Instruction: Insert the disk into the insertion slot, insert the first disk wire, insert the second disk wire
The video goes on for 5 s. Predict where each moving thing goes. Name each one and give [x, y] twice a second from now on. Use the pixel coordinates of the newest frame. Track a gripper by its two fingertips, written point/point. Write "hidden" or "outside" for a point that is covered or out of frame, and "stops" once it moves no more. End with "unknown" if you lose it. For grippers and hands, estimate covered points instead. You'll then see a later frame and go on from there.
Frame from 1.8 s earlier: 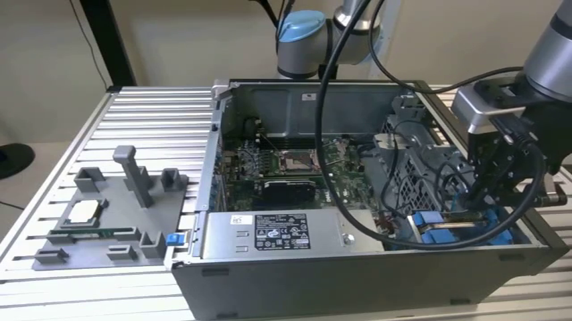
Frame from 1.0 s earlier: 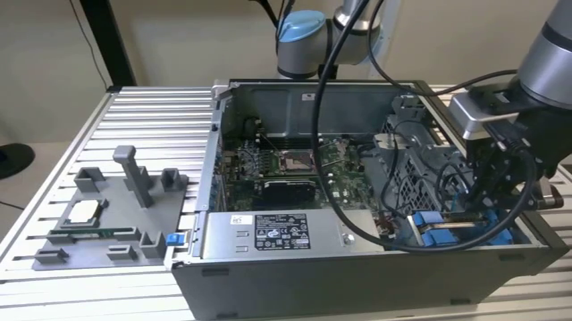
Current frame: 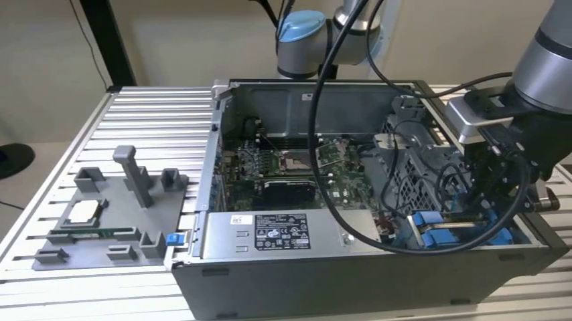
gripper: [474, 205]/[474, 205] [473, 206]/[473, 206] [472, 207]/[472, 207] [472, 208]/[472, 208] [470, 211]/[470, 211] [469, 212]/[469, 212] [474, 204]/[474, 204] [481, 195]/[481, 195] [483, 194]/[483, 194] [486, 193]/[486, 193] [493, 193]/[493, 193]

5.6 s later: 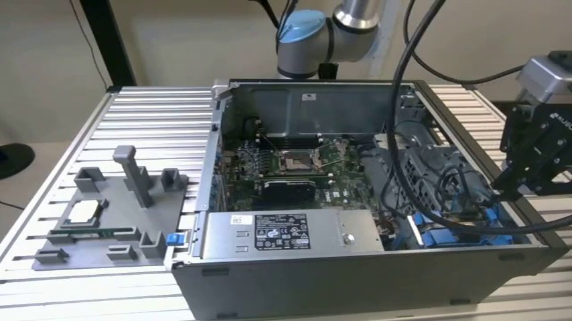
gripper: [503, 192]/[503, 192] [511, 191]/[511, 191] [511, 191]/[511, 191] [508, 192]/[508, 192] [505, 192]/[505, 192] [505, 194]/[505, 194] [504, 195]/[504, 195] [492, 163]/[532, 219] [491, 163]/[530, 219] [499, 192]/[499, 192] [497, 189]/[497, 189]

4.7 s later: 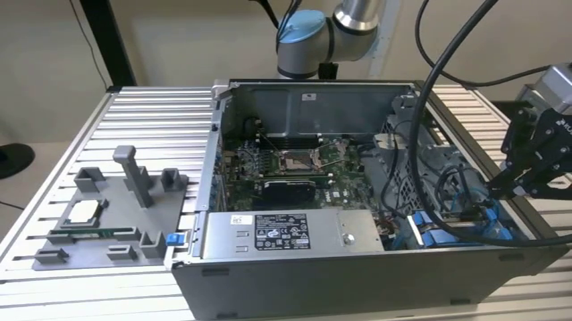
gripper: [498, 190]/[498, 190] [497, 189]/[497, 189] [495, 187]/[495, 187] [494, 183]/[494, 183] [494, 184]/[494, 184] [494, 184]/[494, 184] [496, 188]/[496, 188] [500, 195]/[500, 195] [506, 198]/[506, 198] stops

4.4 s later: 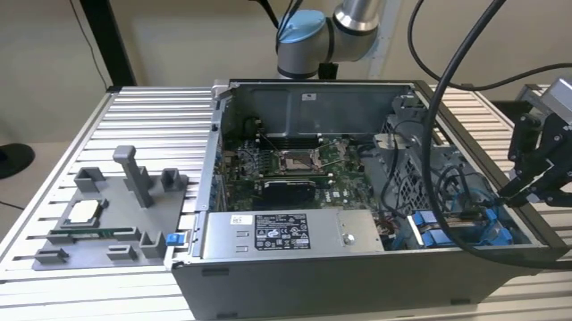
gripper: [510, 198]/[510, 198] [509, 198]/[509, 198] [499, 181]/[525, 211] [492, 166]/[538, 223] [490, 166]/[535, 223] [490, 166]/[532, 223] stops

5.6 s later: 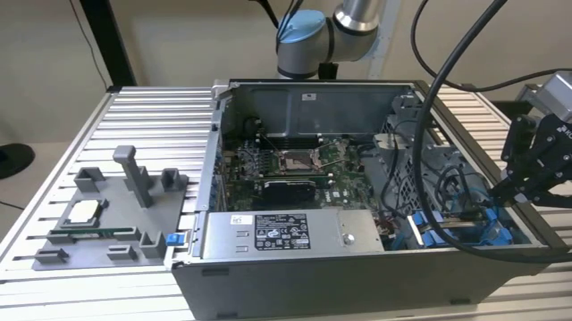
blue disk cable: [475, 197] [475, 197] [475, 197] [475, 197] [474, 196] [473, 195] [472, 194] [471, 193] [466, 192] [459, 192] [454, 191]
gripper: [488, 166]/[528, 223] [489, 166]/[528, 223] [489, 166]/[528, 223] [499, 198]/[499, 198] [499, 197]/[499, 197] [499, 194]/[499, 194] [499, 189]/[499, 189] [493, 188]/[493, 188] [484, 187]/[484, 187] [473, 188]/[473, 188] [464, 189]/[464, 189]

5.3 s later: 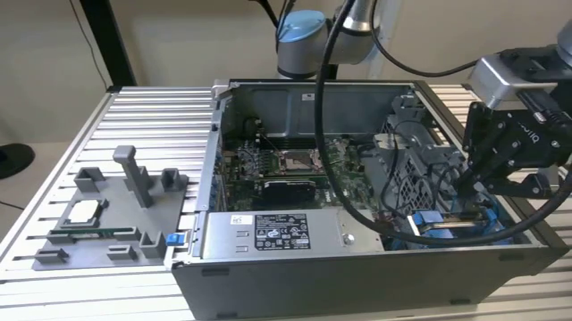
blue disk cable: [451, 190] [450, 190] [450, 190] [450, 192] [449, 194] [448, 196] [448, 197] [448, 199] stops
gripper: [462, 190]/[462, 190] [459, 191]/[459, 191] [463, 192]/[463, 192] [463, 195]/[463, 195] [462, 198]/[462, 198] [460, 201]/[460, 201] [458, 203]/[458, 203] stops

